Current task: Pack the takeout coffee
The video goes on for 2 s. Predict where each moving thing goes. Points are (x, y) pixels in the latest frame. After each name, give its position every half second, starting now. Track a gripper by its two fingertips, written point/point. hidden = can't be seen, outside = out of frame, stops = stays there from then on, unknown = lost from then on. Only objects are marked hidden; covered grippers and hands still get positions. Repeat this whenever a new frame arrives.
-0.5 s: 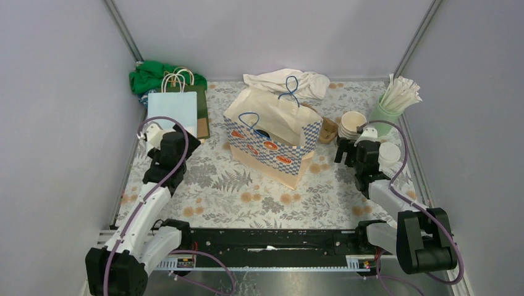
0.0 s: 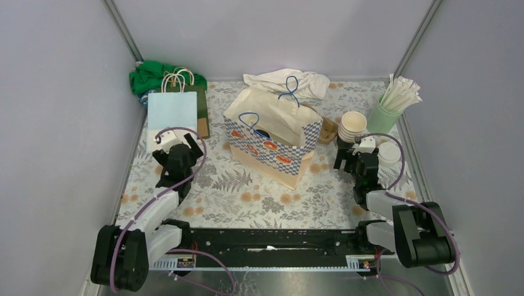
robot's left gripper: (171, 155)/(191, 144) (168, 151)/(190, 143) (177, 144)/(198, 139) (185, 140)/(207, 139) (185, 141)/(207, 140)
robot's right gripper: (338, 154)/(360, 155) (338, 147)/(360, 147) (342, 143)/(363, 145) stops

